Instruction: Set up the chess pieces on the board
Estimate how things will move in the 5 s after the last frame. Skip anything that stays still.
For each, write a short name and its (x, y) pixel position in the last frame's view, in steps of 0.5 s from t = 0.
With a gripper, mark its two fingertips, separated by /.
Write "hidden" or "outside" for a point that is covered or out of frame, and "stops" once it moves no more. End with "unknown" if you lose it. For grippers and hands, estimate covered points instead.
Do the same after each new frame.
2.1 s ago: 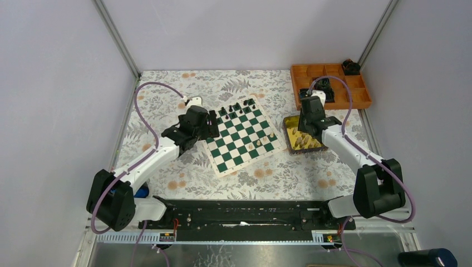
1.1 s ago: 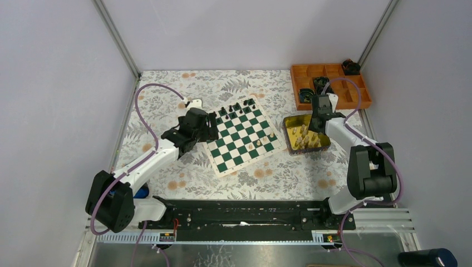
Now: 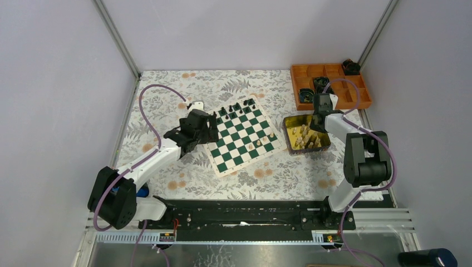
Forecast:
white chess piece: (312, 133) (311, 129) (311, 125) hidden hidden hidden hidden hidden hidden (246, 155) (246, 155)
robot's right gripper: (318, 128)/(320, 129) (315, 124)/(317, 125) (302, 110)/(304, 110) (265, 121)/(267, 121) (242, 145)/(244, 144) (245, 151)/(247, 150) (244, 151)/(246, 150) (243, 152)/(247, 150) (242, 151)/(248, 149) (244, 121)/(253, 117) (298, 104)/(308, 105)

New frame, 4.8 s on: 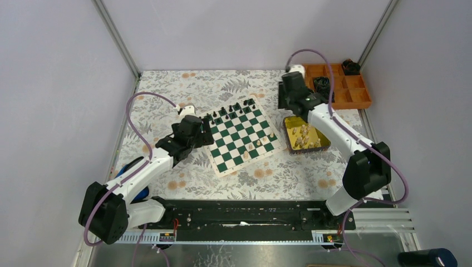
robot's right gripper: (282, 102)/(292, 102) (306, 112)/(316, 114) (308, 117)/(317, 119) (307, 121)/(316, 123) (309, 123)/(313, 124) (310, 123)/(312, 124) (312, 116)/(315, 117) (282, 117)/(284, 117) (258, 136)/(260, 135) (255, 149)/(257, 148) (253, 150)/(255, 149)

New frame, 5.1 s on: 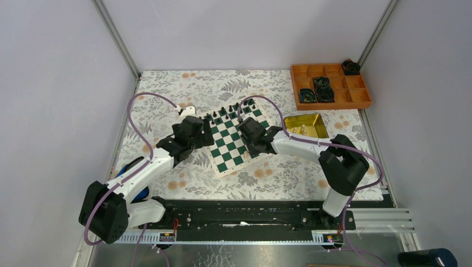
robot's right gripper: (253, 150)/(255, 149) (252, 150)/(254, 149) (250, 149)/(255, 147) (248, 135)/(258, 131) (287, 117)/(298, 117) (294, 125)/(302, 125) (294, 128)/(300, 129) (295, 129)/(298, 129) (297, 128)/(297, 128) (287, 116)/(287, 116) (257, 125)/(257, 125)

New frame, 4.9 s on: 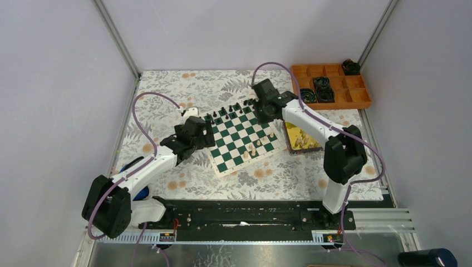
robot's right gripper: (260, 122)/(260, 122) (243, 138)/(243, 138) (240, 143)/(240, 143) (242, 147)/(242, 147) (241, 148)/(241, 148) (241, 148)/(241, 148) (242, 147)/(242, 147) (242, 147)/(242, 147) (242, 147)/(242, 147) (242, 148)/(246, 146) (241, 146)/(245, 144)

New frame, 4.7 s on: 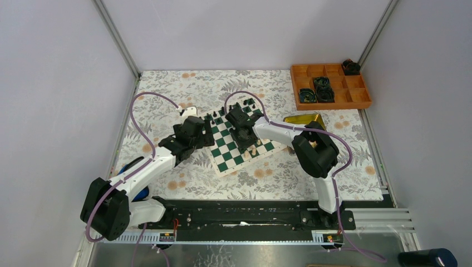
robot's left gripper: (191, 140)/(210, 137) (190, 140)/(210, 137) (190, 140)/(210, 137) (191, 140)/(210, 137) (191, 141)/(210, 138) (191, 142)/(211, 139) (191, 142)/(211, 139) (191, 142)/(211, 139) (189, 139)/(209, 135) (182, 138)/(202, 132) (172, 138)/(192, 131)
robot's right gripper: (243, 148)/(247, 146) (241, 144)/(244, 142) (252, 121)/(256, 120) (301, 116)/(306, 117) (303, 120)/(309, 121) (302, 124)/(307, 125) (303, 124)/(304, 124) (303, 123)/(305, 123) (286, 116)/(288, 116) (239, 137)/(241, 137) (225, 155)/(226, 155)

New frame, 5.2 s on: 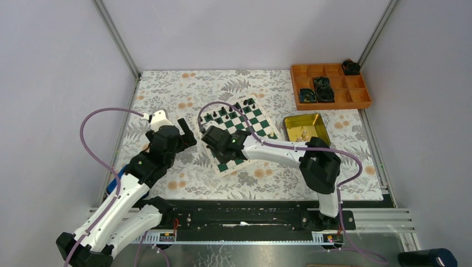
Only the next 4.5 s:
robot's left gripper: (171, 140)/(192, 132) (171, 140)/(191, 132) (170, 140)/(190, 132) (169, 140)/(190, 132) (169, 140)/(190, 132) (172, 139)/(193, 132) (178, 136)/(198, 130) stops
robot's right gripper: (222, 158)/(223, 157) (220, 160)/(221, 159) (220, 163)/(221, 162) (219, 164)/(221, 162) (215, 161)/(220, 157) (238, 124)/(245, 121) (293, 111)/(300, 112) (304, 121)/(310, 123) (302, 126)/(309, 127) (303, 131)/(309, 132)

